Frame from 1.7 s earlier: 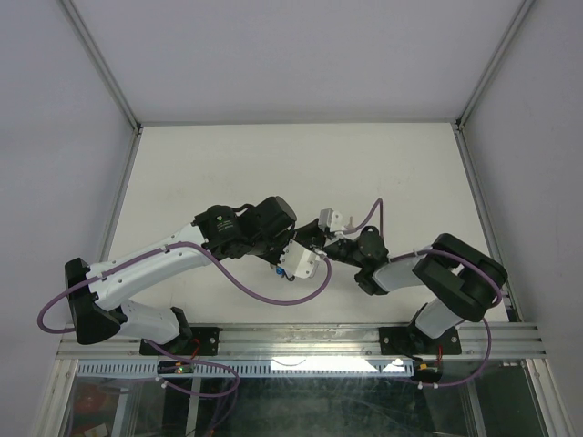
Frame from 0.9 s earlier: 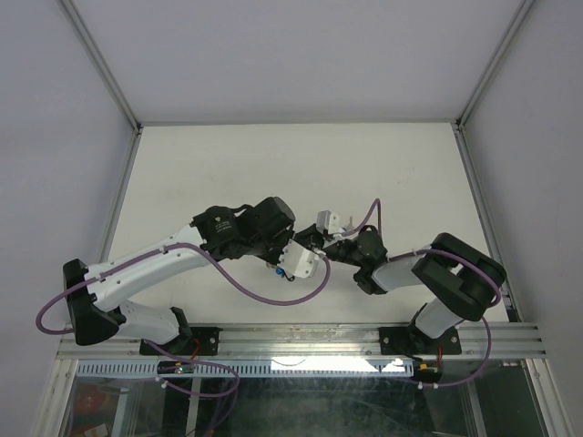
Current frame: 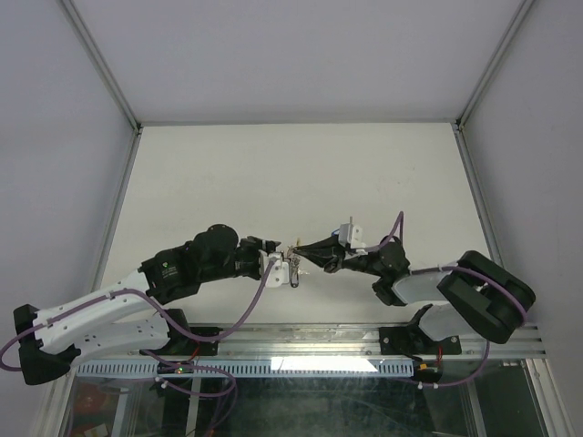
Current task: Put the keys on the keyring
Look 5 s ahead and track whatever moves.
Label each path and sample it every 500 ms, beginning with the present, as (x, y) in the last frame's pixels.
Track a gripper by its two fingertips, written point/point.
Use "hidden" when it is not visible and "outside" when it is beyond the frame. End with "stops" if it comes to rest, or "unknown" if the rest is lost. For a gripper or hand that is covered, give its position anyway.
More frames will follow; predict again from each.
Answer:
large metal keyring with tagged keys: (294, 263) (298, 267) (300, 269) (300, 269) (301, 270) stops
robot's left gripper: (281, 245)/(282, 255) (291, 248)/(291, 257) (294, 254)/(294, 260) (294, 256)/(294, 259) (295, 258)/(295, 259) (295, 259)/(295, 260) (296, 262)/(296, 263) (296, 248)/(296, 256) (298, 251)/(298, 256) (299, 253)/(298, 260) (300, 258)/(300, 259)
robot's right gripper: (293, 248)/(293, 248) (298, 255)/(298, 255) (299, 257)/(299, 257) (299, 258)/(299, 258) (299, 258)/(299, 258) stops

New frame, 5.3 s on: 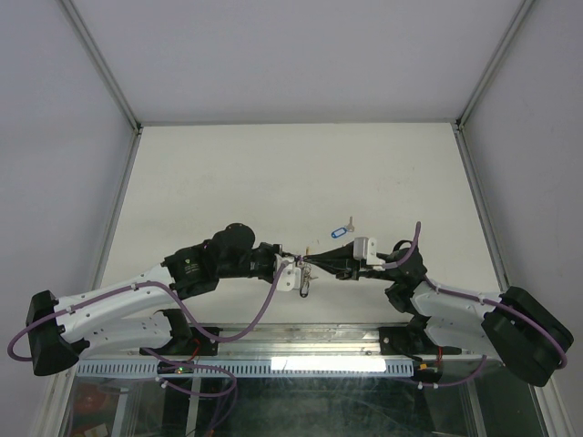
large metal keyring with tagged keys: (305, 269) (307, 268) (308, 268) (308, 269) (308, 269) (307, 269) (308, 269) (308, 269) (307, 269) (303, 268) (297, 257)
robot's left gripper: (300, 258)/(300, 259) (301, 257)/(301, 258) (300, 255)/(300, 261) (306, 258)/(306, 263) (306, 260)/(306, 262) (306, 258)/(306, 264) (306, 257)/(306, 262) (306, 258)/(306, 261) (307, 260)/(307, 261) (301, 261)/(301, 262) (292, 246)/(292, 247)
robot's right gripper: (303, 257)/(303, 257) (303, 255)/(303, 255) (304, 255)/(304, 255) (304, 258)/(304, 258) (305, 258)/(305, 258) (305, 259)/(305, 259) (305, 259)/(305, 259) (305, 259)/(305, 259) (305, 259)/(305, 259) (308, 259)/(309, 250) (311, 256)/(313, 246)

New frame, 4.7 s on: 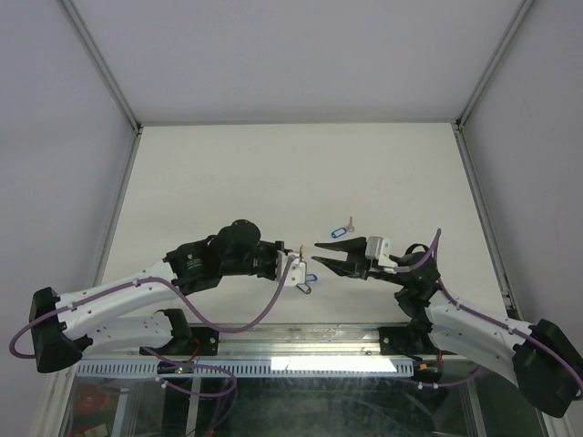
large metal keyring with tagged keys: (302, 267) (293, 248) (291, 248) (292, 249) (293, 249) (293, 249) (293, 252) (296, 257) (300, 259) stops
robot's left gripper: (297, 256)/(296, 258) (287, 239)/(286, 240) (277, 236)/(277, 237) (282, 236)/(282, 237) (283, 237)/(283, 238) (283, 238)/(283, 240) (281, 235)/(279, 242) (278, 234)/(280, 251) (293, 242)/(296, 252) (296, 247)/(298, 252) (297, 249)/(298, 251)
robot's right gripper: (312, 255)/(314, 245) (310, 257)/(313, 246) (305, 256)/(308, 245) (292, 247)/(296, 233) (286, 242)/(288, 234) (285, 239)/(285, 236) (287, 238)/(287, 238) (294, 243)/(294, 243) (300, 245)/(300, 245) stops

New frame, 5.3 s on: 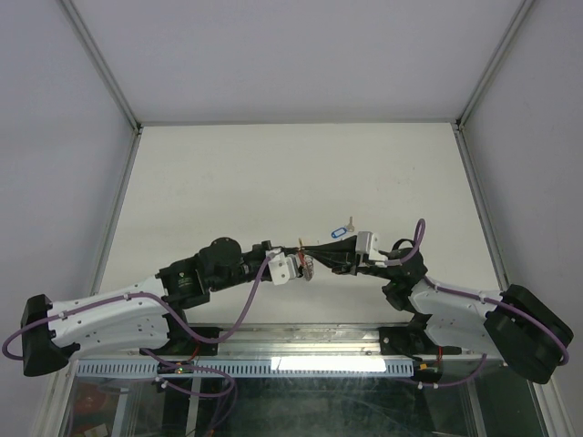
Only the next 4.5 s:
large metal keyring with tagged keys: (304, 260) (305, 261) (305, 258) (305, 252) (305, 250) (294, 244) (285, 245) stops
robot's left gripper: (298, 249)/(298, 250) (300, 249)/(300, 250) (300, 250)/(300, 251) (292, 236)/(299, 257) (240, 194)/(268, 209) (223, 190)/(255, 198) (215, 189)/(247, 193) (210, 194)/(241, 191) (187, 194)/(220, 189) (182, 199)/(216, 194)
robot's right gripper: (301, 247)/(301, 247) (301, 247)/(301, 247) (302, 244)/(302, 244) (304, 237)/(304, 237) (305, 236)/(305, 236) (280, 227)/(280, 227) (270, 211)/(273, 208) (301, 200)/(326, 188) (355, 209)/(386, 201) (367, 216)/(399, 211)

